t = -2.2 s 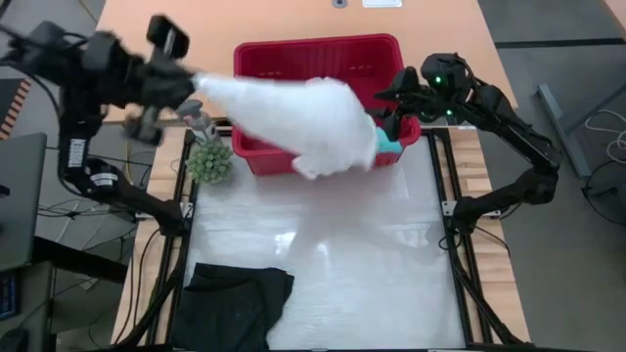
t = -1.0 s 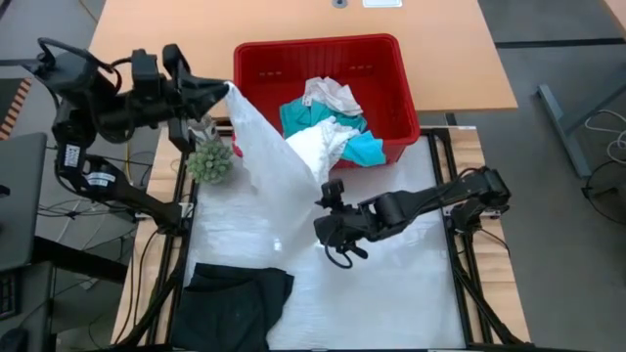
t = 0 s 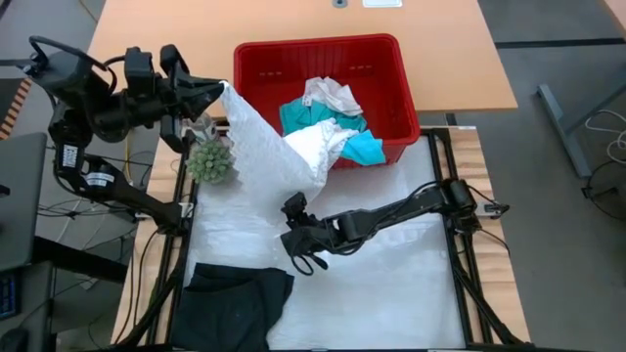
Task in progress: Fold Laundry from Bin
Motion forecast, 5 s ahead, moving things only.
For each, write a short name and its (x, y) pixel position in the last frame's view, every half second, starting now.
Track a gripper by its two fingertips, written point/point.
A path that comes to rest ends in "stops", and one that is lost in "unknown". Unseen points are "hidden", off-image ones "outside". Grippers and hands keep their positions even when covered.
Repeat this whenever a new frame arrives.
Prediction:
white lace shirt: (279, 156) (279, 154) (280, 156) (300, 168) (318, 202) (327, 249) (337, 264) (332, 213) (327, 187) (338, 204) (346, 198)
robot's left gripper: (228, 84)/(228, 84) (228, 88)/(228, 88) (223, 94)/(223, 94) (219, 116)/(219, 116) (203, 219)/(203, 219) (129, 318)/(129, 318) (177, 194)/(177, 194) (187, 119)/(187, 119) (194, 210)/(194, 210) (167, 207)/(167, 207) (211, 136)/(211, 136)
robot's right gripper: (287, 219)/(282, 206) (291, 201)/(286, 192) (295, 177)/(295, 176) (370, 133)/(370, 133) (425, 173)/(425, 172) (478, 241)/(479, 240) (481, 150)/(482, 149) (473, 84)/(473, 84) (455, 181)/(455, 180) (510, 177)/(511, 176) (457, 98)/(458, 97)

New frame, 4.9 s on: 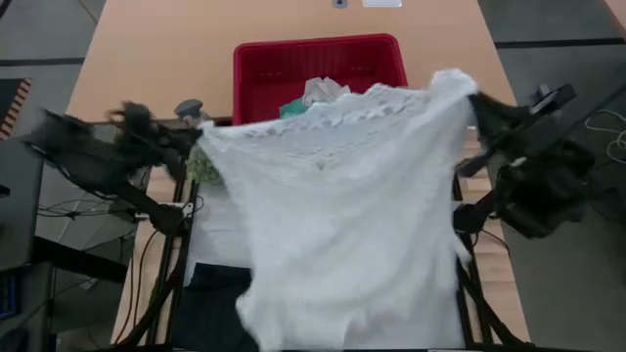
white lace shirt: (347, 217) (342, 180) (335, 253) (336, 291) (351, 219) (340, 189) (335, 218) (324, 257) (310, 277) (308, 298) (318, 239)
robot's left gripper: (204, 130)/(204, 130) (226, 146)/(226, 146) (220, 224)/(220, 224) (179, 189)/(179, 189) (226, 157)/(226, 157) (227, 160)/(227, 160) (211, 137)/(211, 138) (216, 165)/(216, 165) (230, 248)/(230, 249) (187, 276)/(187, 276) (199, 144)/(199, 144)
robot's right gripper: (467, 96)/(468, 96) (456, 126)/(457, 126) (479, 246)/(479, 245) (564, 239)/(565, 238) (447, 137)/(448, 136) (439, 149)/(440, 149) (429, 184)/(430, 184) (373, 231)/(372, 230) (396, 265)/(396, 265) (432, 287)/(431, 286) (428, 178)/(428, 178)

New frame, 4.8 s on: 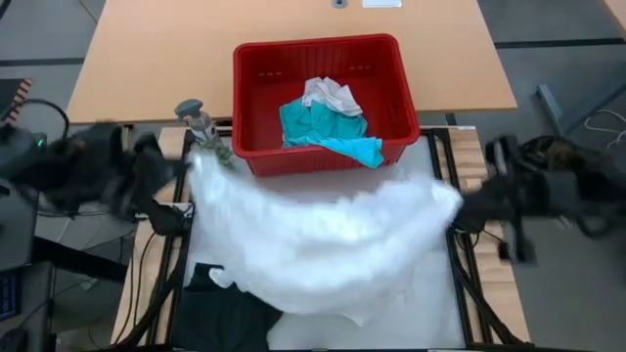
white lace shirt: (318, 244) (320, 227) (319, 225) (319, 225) (320, 232) stops
red plastic bin: (324, 103) (324, 103) (324, 103) (324, 103) (324, 103) (324, 103) (325, 97) (326, 90) stops
teal garment: (330, 131) (330, 131) (330, 131) (330, 131) (330, 131) (330, 131) (331, 124) (332, 115) stops
robot's left gripper: (193, 162)/(193, 162) (218, 164)/(218, 164) (226, 174)/(226, 174) (233, 178)/(234, 179) (243, 172)/(249, 183) (262, 176)/(262, 176) (261, 149)/(261, 149) (265, 141)/(265, 141) (256, 220)/(254, 227) (266, 287)/(260, 296) (280, 281)/(278, 286)
robot's right gripper: (444, 198)/(443, 198) (399, 178)/(399, 178) (391, 172)/(391, 172) (391, 172)/(392, 170) (389, 168)/(398, 156) (391, 163)/(391, 163) (383, 145)/(383, 145) (386, 124)/(387, 123) (394, 199)/(394, 189) (395, 266)/(394, 249) (394, 283)/(393, 266)

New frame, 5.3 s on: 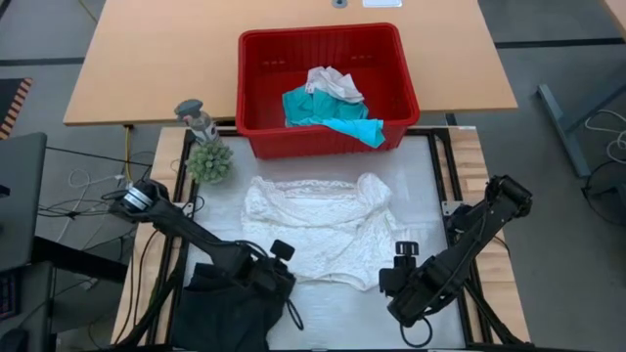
robot's left gripper: (285, 276)/(283, 280) (285, 275)/(280, 283) (287, 260)/(282, 272) (289, 232)/(286, 243) (287, 206)/(285, 215) (277, 243)/(273, 254) (282, 273)/(277, 283) (283, 269)/(279, 281) (286, 271)/(282, 283) (288, 268)/(284, 279) (298, 254)/(294, 265)
robot's right gripper: (395, 285)/(395, 268) (393, 284)/(393, 266) (390, 284)/(392, 267) (390, 284)/(392, 266) (382, 284)/(383, 267) (383, 295)/(381, 279) (381, 297)/(378, 281) (371, 292)/(369, 277) (362, 274)/(362, 274) (353, 246)/(353, 246) (346, 218)/(347, 218)

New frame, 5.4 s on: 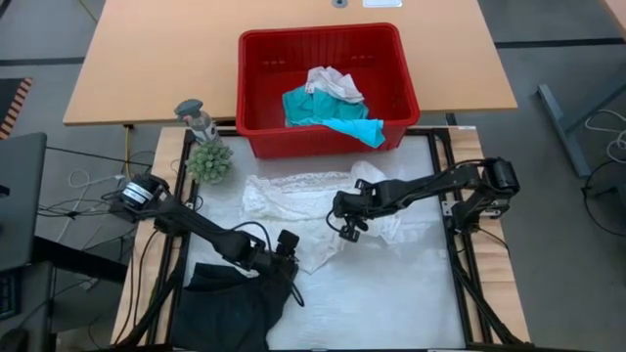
white lace shirt: (314, 218) (314, 217) (314, 216) (310, 211) (324, 198) (332, 203) (338, 213) (339, 212) (358, 199) (356, 187) (347, 176)
robot's left gripper: (298, 261)/(294, 271) (298, 258)/(294, 268) (294, 251)/(293, 252) (281, 236)/(281, 236) (265, 177)/(265, 177) (245, 118)/(245, 118) (268, 129)/(268, 129) (291, 97)/(291, 97) (354, 81)/(354, 81) (364, 80)/(364, 80) (286, 106)/(286, 106)
robot's right gripper: (344, 212)/(344, 212) (343, 214)/(343, 214) (344, 220)/(344, 220) (357, 207)/(357, 207) (371, 173)/(372, 172) (382, 156)/(382, 155) (396, 210)/(396, 209) (427, 193)/(427, 193) (410, 166)/(410, 165) (426, 118)/(426, 118) (402, 140)/(402, 140)

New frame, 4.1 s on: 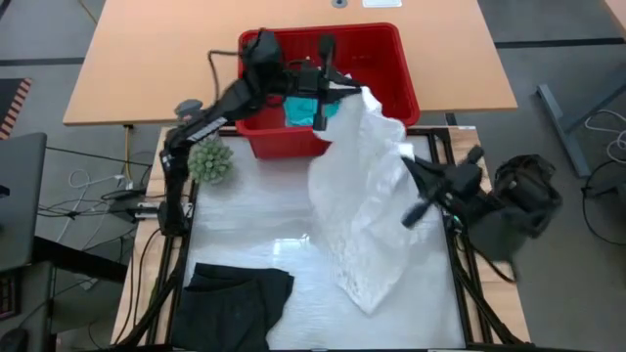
white lace shirt: (363, 197) (354, 185) (345, 174) (336, 162) (345, 117) (342, 193) (340, 230) (338, 249) (329, 264) stops
robot's left gripper: (364, 87)/(364, 87) (346, 74)/(346, 74) (288, 108)/(288, 108) (309, 65)/(309, 65) (272, 38)/(272, 38) (244, 171)/(244, 171) (249, 256)/(249, 256) (242, 282)/(242, 282) (236, 295)/(234, 301) (242, 289)/(240, 299) (281, 230)/(281, 238)
robot's right gripper: (406, 154)/(407, 154) (429, 114)/(430, 114) (393, 155)/(393, 155) (401, 121)/(401, 121) (449, 60)/(450, 60) (394, 197)/(395, 196) (374, 274)/(374, 274) (385, 315)/(385, 312) (388, 319)/(389, 315) (378, 275)/(379, 271) (368, 227)/(370, 224)

